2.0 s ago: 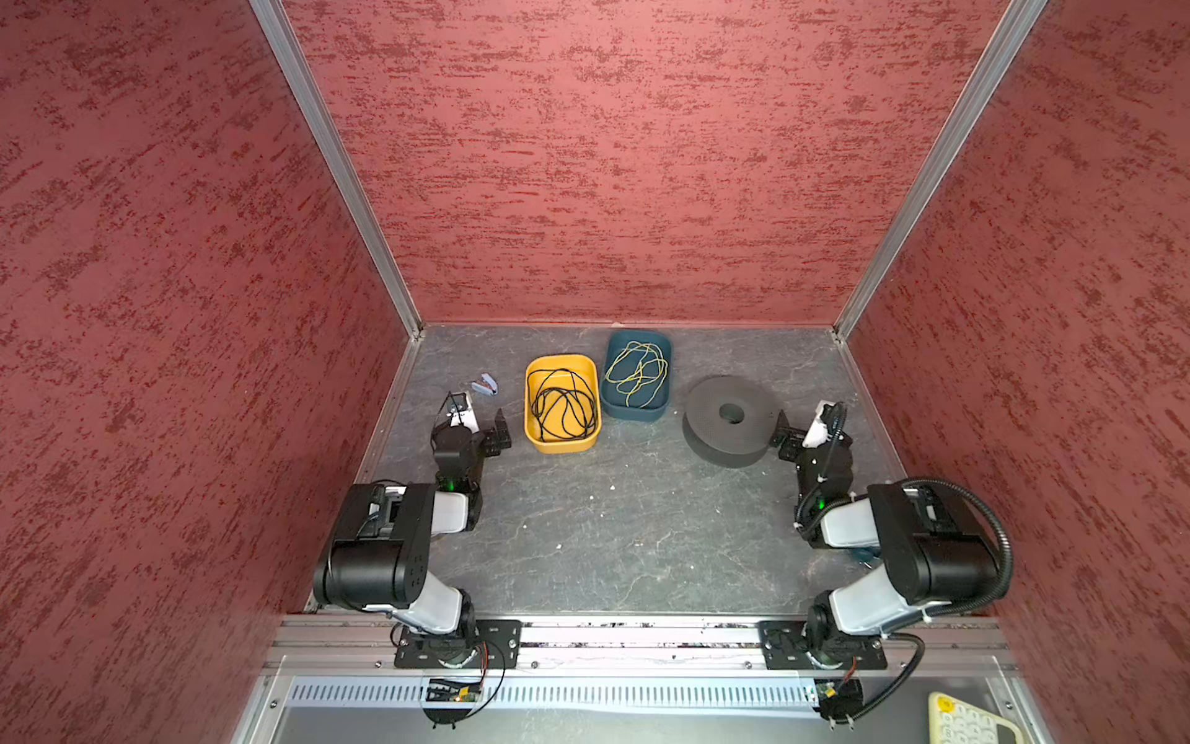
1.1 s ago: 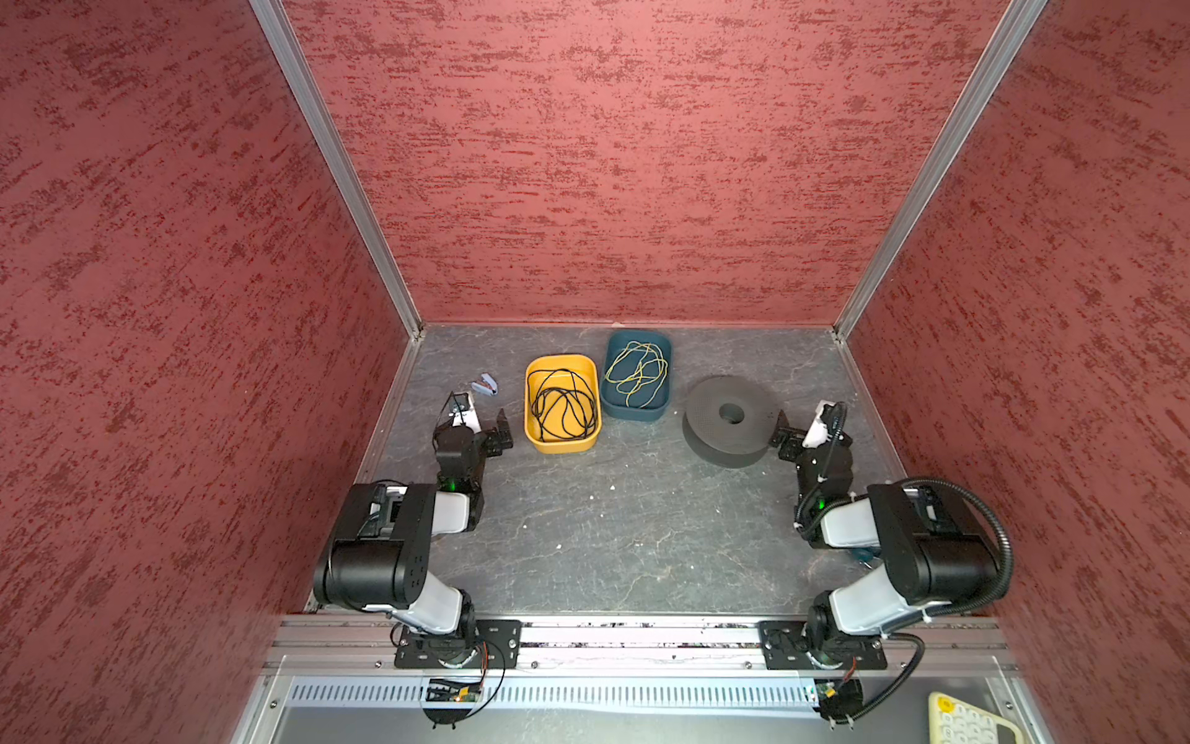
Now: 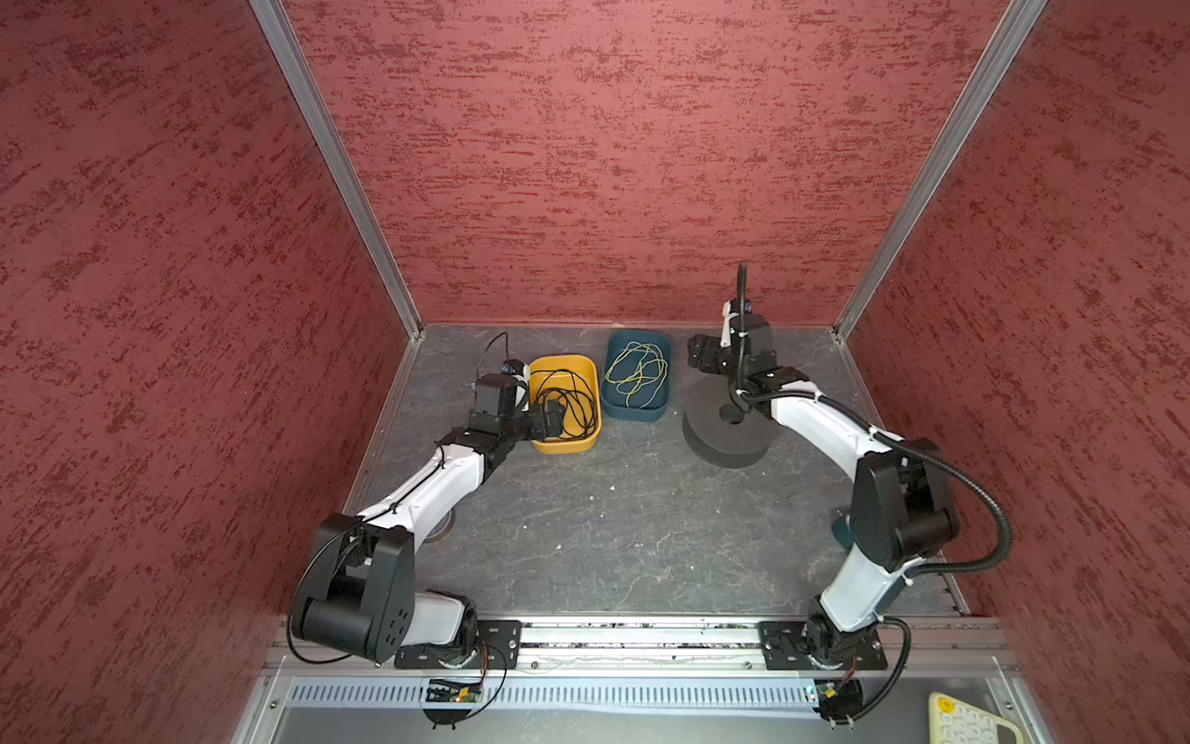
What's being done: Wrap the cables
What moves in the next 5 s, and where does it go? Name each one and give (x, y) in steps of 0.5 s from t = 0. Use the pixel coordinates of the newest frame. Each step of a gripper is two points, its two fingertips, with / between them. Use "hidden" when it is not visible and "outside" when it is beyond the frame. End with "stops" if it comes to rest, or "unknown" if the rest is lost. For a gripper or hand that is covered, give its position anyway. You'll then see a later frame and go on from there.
yellow cable: (638, 372) (638, 372) (638, 372) (636, 370) (636, 349) (636, 327) (627, 346) (617, 365) (605, 377) (597, 383) (591, 385)
robot's left gripper: (524, 412)/(565, 410) (540, 426)/(576, 422) (541, 428)/(576, 424) (542, 427)/(576, 423) (542, 425)/(573, 422) (545, 414)/(571, 411) (552, 401)/(572, 397) (569, 394)/(584, 387) (578, 387)/(592, 381) (582, 391)/(593, 386) (581, 381)/(583, 380)
robot's right gripper: (691, 343)/(724, 347) (645, 370)/(663, 374) (626, 380)/(640, 383) (630, 383)/(638, 385) (636, 382)/(636, 382) (641, 352)/(641, 352) (642, 382)/(642, 382) (634, 390)/(634, 390) (624, 400)/(624, 400) stops

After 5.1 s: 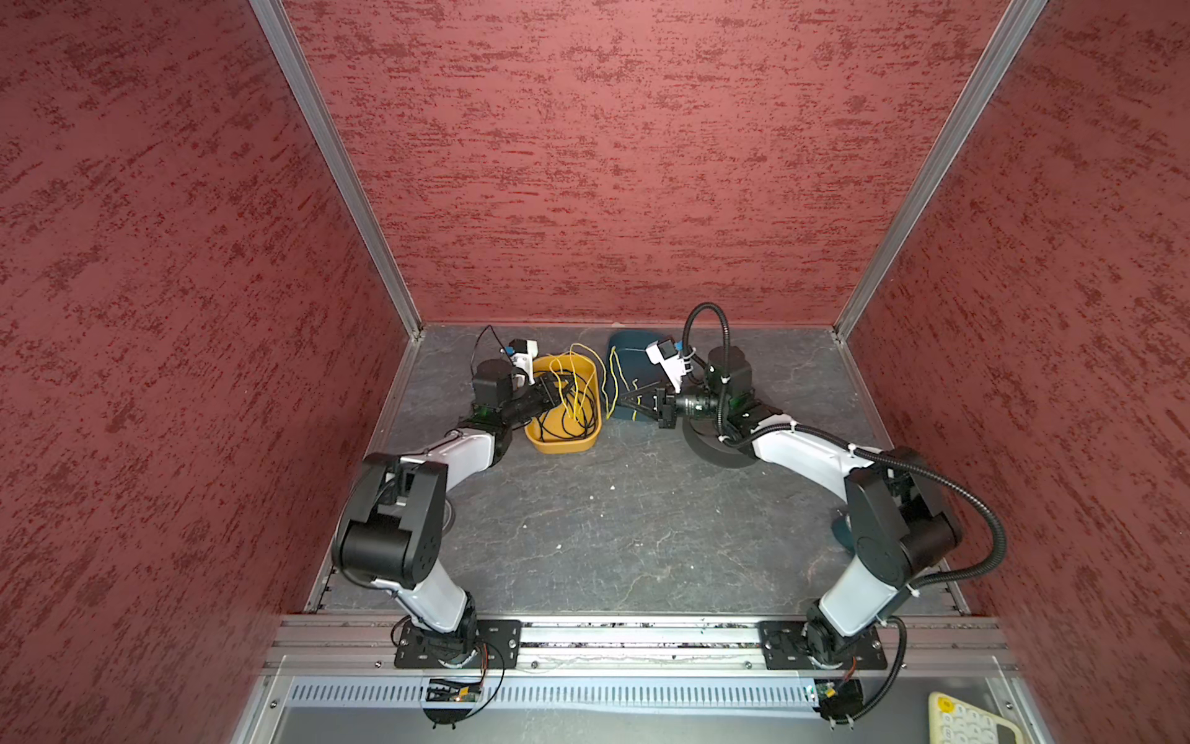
yellow cable: (589, 385) (625, 383) (660, 381) (661, 393) (663, 404) (663, 417) (662, 435) (662, 446) (663, 446) (667, 445) (679, 459)
grey spool: (729, 418) (729, 418) (729, 418) (729, 418) (729, 418) (729, 418) (729, 418) (728, 418) (731, 412) (740, 396) (740, 398)
robot's left gripper: (573, 379)/(573, 379) (453, 384)/(454, 384) (401, 414)/(402, 414) (461, 387)/(463, 386) (517, 370)/(518, 370) (557, 374)/(558, 374) (562, 387)/(563, 387) (560, 400)/(561, 400) (562, 401)/(563, 401) (564, 405)/(565, 405) (577, 409)/(578, 409)
robot's right gripper: (622, 398)/(622, 398) (781, 325)/(781, 325) (895, 358)/(895, 358) (839, 372)/(844, 375) (812, 347)/(841, 363) (781, 368)/(811, 384) (767, 390)/(787, 405) (753, 401)/(764, 413) (746, 402)/(751, 411) (757, 378)/(757, 378) (741, 373)/(742, 373)

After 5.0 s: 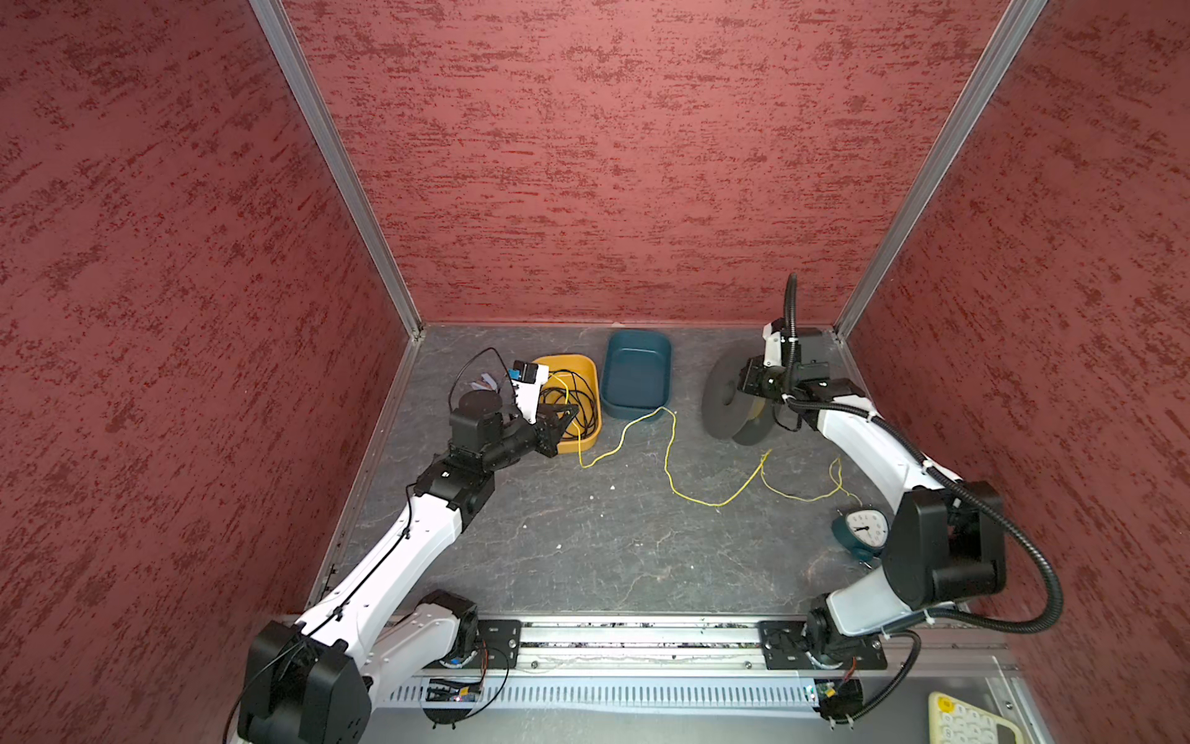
yellow cable: (679, 459) (682, 461) (682, 461) (682, 461) (686, 463) (689, 463) (719, 439) (745, 436) (751, 442) (766, 434) (789, 429)
grey spool: (740, 398) (708, 404) (701, 398) (699, 398) (699, 400) (699, 403) (699, 404) (700, 413) (703, 423) (704, 438) (707, 452)
robot's left gripper: (577, 409)/(578, 409) (584, 407)/(585, 408) (584, 409)/(586, 409) (585, 409)/(587, 410) (588, 411)/(589, 411) (589, 410)/(590, 411) (618, 367)/(620, 369) (662, 332)/(664, 334) (669, 317)/(670, 319) (664, 318)/(665, 319) (631, 331)/(660, 356)
robot's right gripper: (741, 373)/(742, 373) (700, 384)/(700, 384) (684, 379)/(688, 379) (666, 380)/(687, 380) (661, 371)/(686, 371) (659, 370)/(691, 368) (659, 337)/(695, 324) (652, 368)/(682, 354) (646, 380)/(672, 372) (657, 378)/(659, 377) (670, 373)/(670, 373)

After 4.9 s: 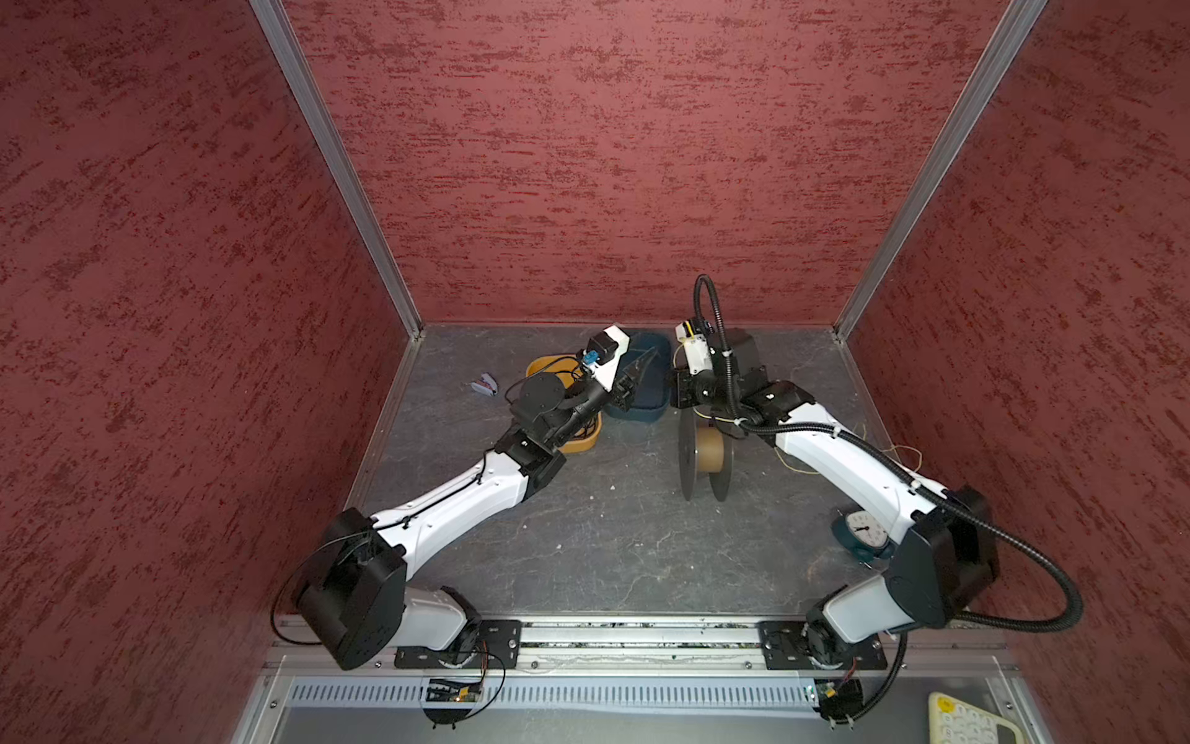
yellow cable: (786, 430) (803, 424) (811, 426) (811, 426) (811, 426) (811, 426) (811, 426) (809, 420) (807, 412) (803, 407) (798, 408)
grey spool: (707, 450) (708, 467) (710, 489) (710, 491) (708, 479) (706, 465) (672, 434) (651, 421) (643, 416) stops
robot's left gripper: (640, 334)/(657, 349) (637, 380)/(676, 412) (685, 473)/(718, 512) (682, 489)/(714, 524) (679, 478)/(700, 498) (688, 471)/(693, 476) (648, 435)/(649, 436) (620, 419)/(625, 423) (610, 415)/(627, 426) (607, 400)/(630, 413) (591, 340)/(616, 350)
robot's right gripper: (665, 376)/(665, 376) (701, 351)/(701, 351) (715, 353)/(715, 353) (717, 357)/(717, 357) (717, 356)/(717, 356) (718, 359)/(718, 359) (720, 358)/(720, 358) (718, 358)/(718, 358) (703, 361)/(703, 361) stops

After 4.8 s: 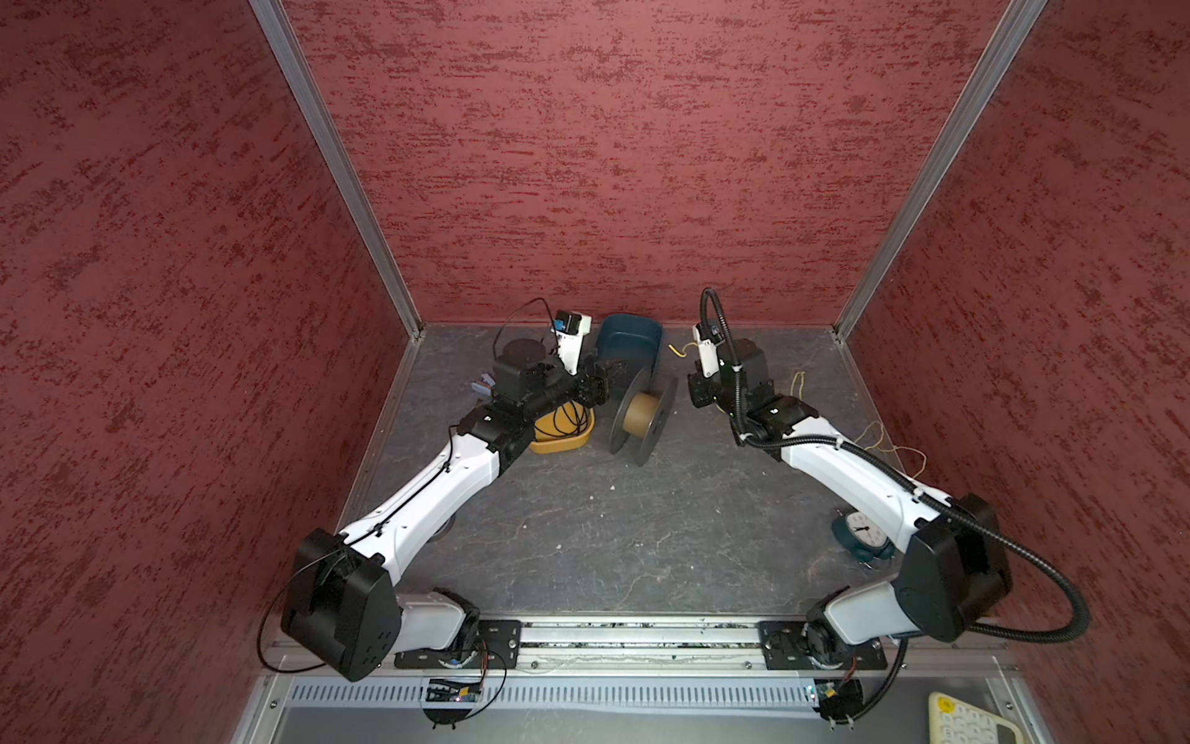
yellow cable: (800, 405) (797, 411) (789, 413) (779, 411) (771, 412) (763, 413) (764, 416) (767, 413) (767, 416) (755, 423) (739, 429)
grey spool: (642, 415) (640, 418) (638, 420) (636, 423) (634, 428) (631, 433) (627, 440) (624, 446) (622, 451) stops
robot's left gripper: (599, 352)/(626, 365) (599, 349)/(618, 356) (621, 374)/(632, 377) (630, 389)/(637, 390) (638, 378)/(638, 378) (642, 368)/(643, 368) (651, 377)/(651, 378) (645, 390)/(646, 391) (628, 390)/(629, 391) (601, 397)/(622, 407) (584, 418)/(606, 425)
robot's right gripper: (696, 364)/(696, 364) (696, 353)/(696, 353) (689, 352)/(689, 352) (677, 351)/(677, 351) (667, 365)/(678, 355) (670, 358)/(708, 339) (661, 368)/(686, 354) (679, 352)/(679, 352) (694, 352)/(694, 352) (701, 354)/(701, 354) (661, 391)/(661, 391)

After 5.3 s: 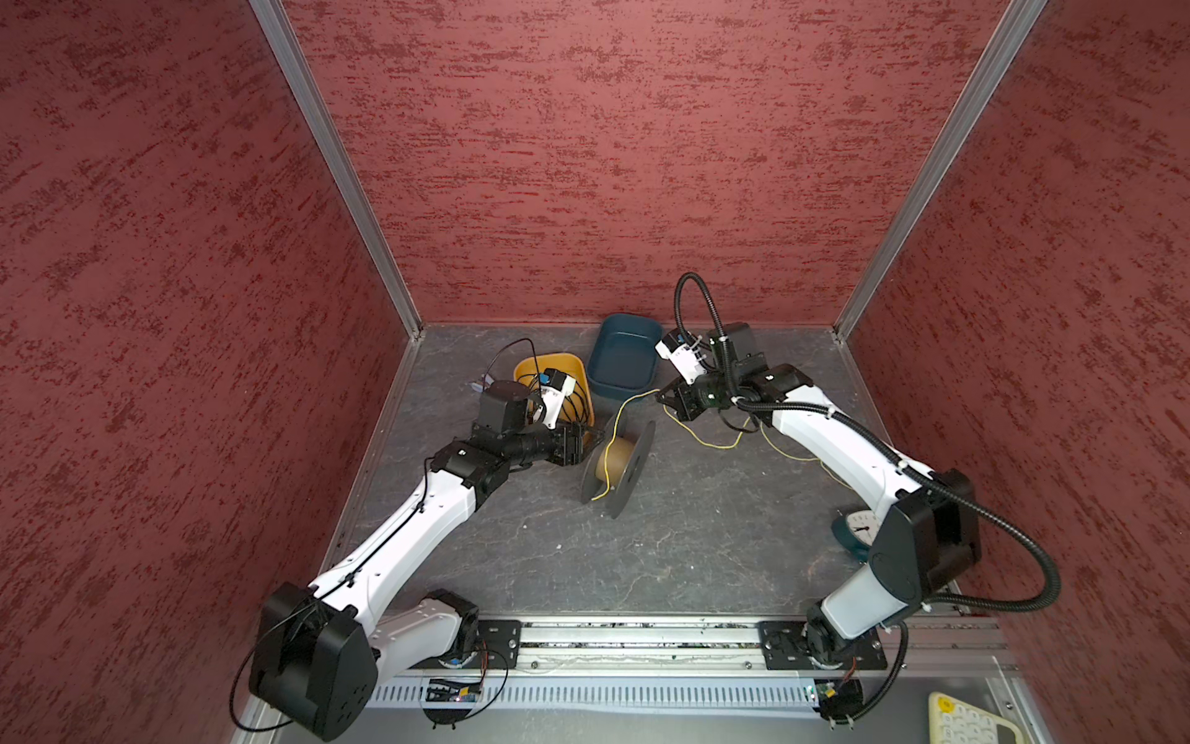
yellow cable: (727, 433) (721, 439) (721, 439) (718, 441) (714, 440) (713, 421) (715, 409) (711, 404) (709, 402) (699, 389) (695, 387)
grey spool: (617, 461) (617, 463) (619, 463) (622, 459) (615, 445) (606, 409) (602, 381) (599, 369) (599, 365) (588, 366) (586, 366)
robot's left gripper: (584, 430)/(604, 436) (599, 448)/(618, 454) (604, 448)/(618, 453) (606, 448)/(608, 449) (596, 431)/(598, 432) (590, 389)/(593, 390) (583, 359)/(586, 360) (583, 344)/(585, 345) (580, 342)/(583, 343) (569, 350)/(572, 351) (570, 358)/(572, 359)
robot's right gripper: (655, 398)/(656, 398) (651, 405)/(651, 405) (650, 404)/(650, 404) (650, 402)/(650, 402) (640, 399)/(660, 385) (640, 394)/(667, 375) (650, 395)/(677, 377) (647, 403)/(671, 388) (656, 395)/(657, 395) (663, 370)/(663, 370) (669, 353)/(669, 353)

